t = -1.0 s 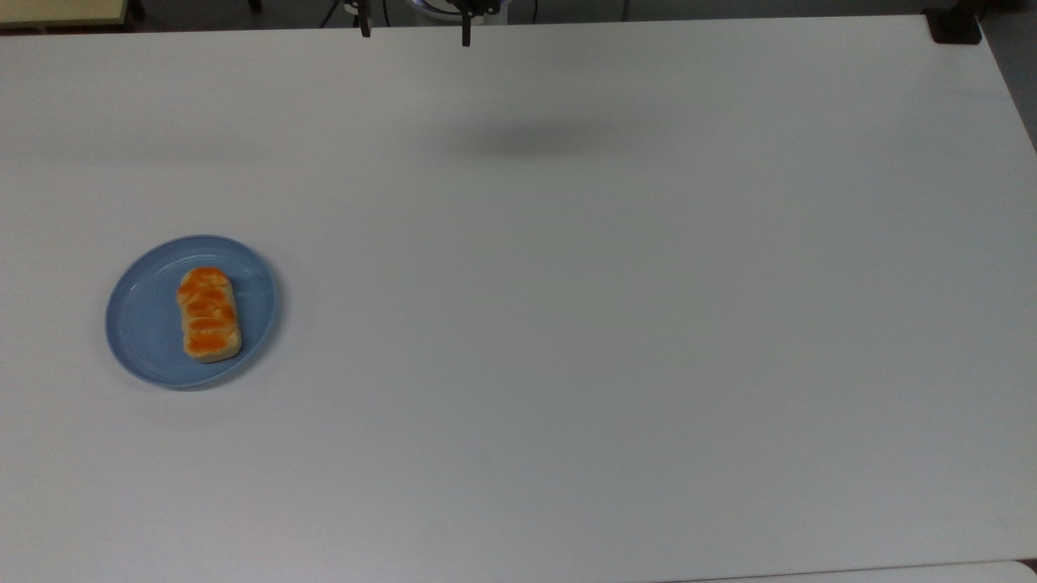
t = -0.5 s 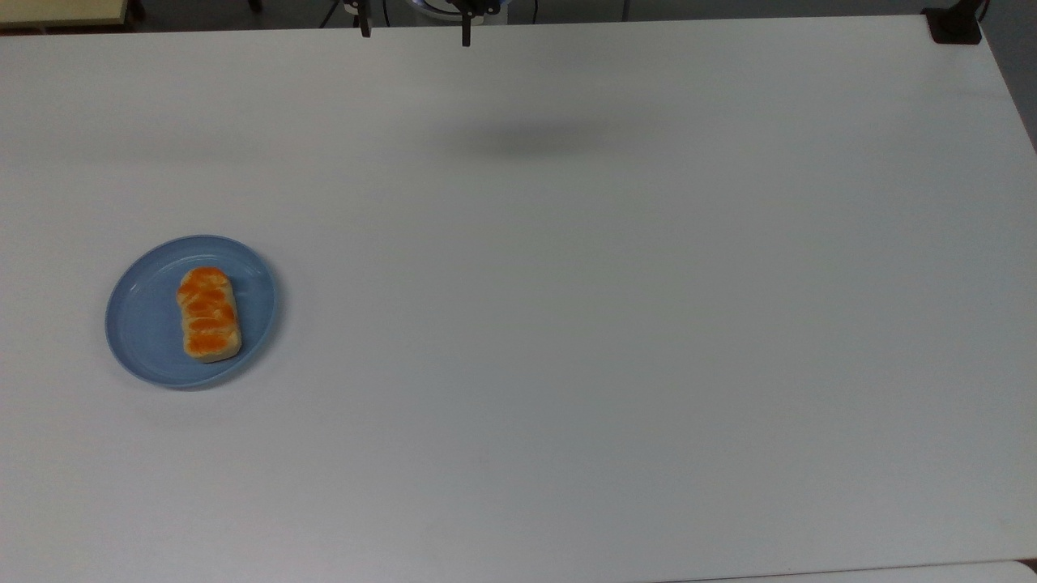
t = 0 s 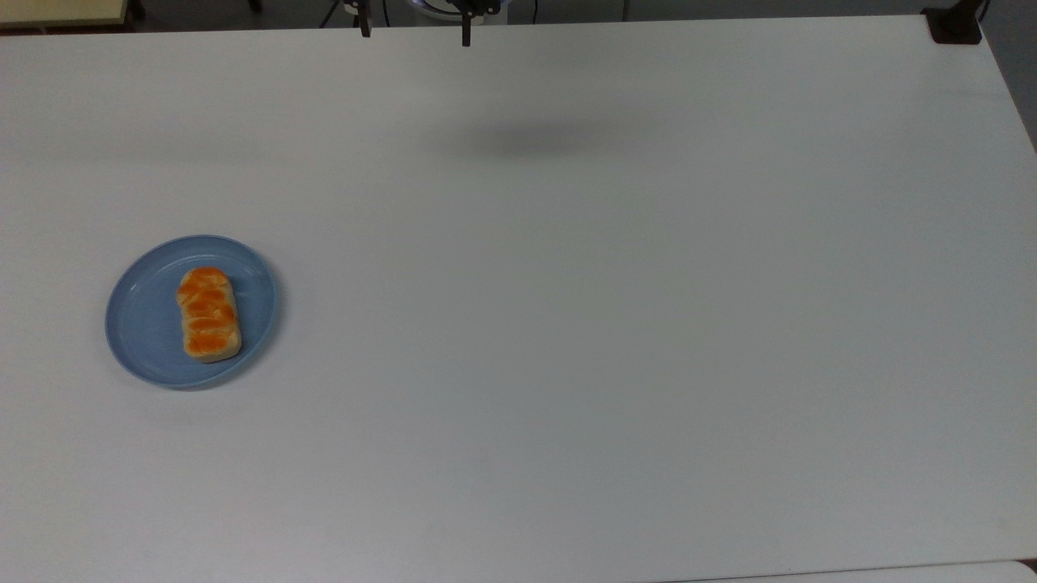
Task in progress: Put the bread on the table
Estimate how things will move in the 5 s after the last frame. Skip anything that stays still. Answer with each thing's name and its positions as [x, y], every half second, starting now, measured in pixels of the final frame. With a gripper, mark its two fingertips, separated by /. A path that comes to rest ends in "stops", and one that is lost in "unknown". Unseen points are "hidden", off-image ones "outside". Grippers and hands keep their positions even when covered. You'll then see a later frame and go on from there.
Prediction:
golden bread roll: [209, 314] [209, 314] [209, 314] [209, 314] [209, 314] [209, 314] [200, 317] [243, 319] [364, 323] [415, 323] [416, 322]
gripper: [373, 30]/[462, 38] [362, 44]/[451, 50] [284, 118]/[370, 122] [182, 214]/[261, 219] [154, 282]/[231, 288] [163, 304]/[237, 309] [188, 316]/[227, 318] [195, 310]/[225, 312] [356, 325]/[386, 325] [379, 322]/[439, 322] [397, 259]/[477, 258]

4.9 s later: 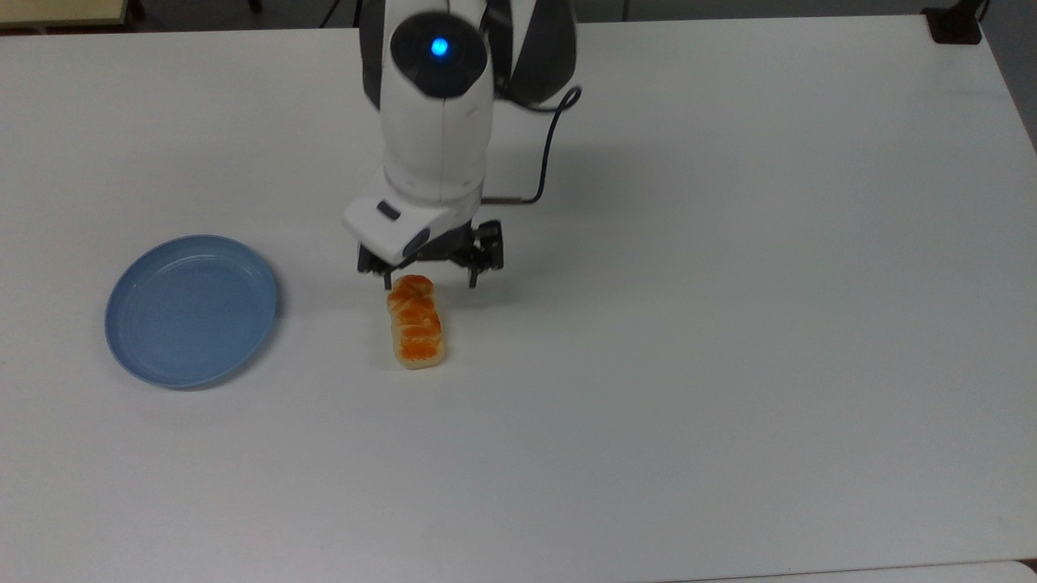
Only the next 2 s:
gripper: [389, 287]/[466, 286] [398, 162]/[484, 162] [366, 62]/[458, 69] [371, 60]/[462, 65] [368, 53]/[460, 58]

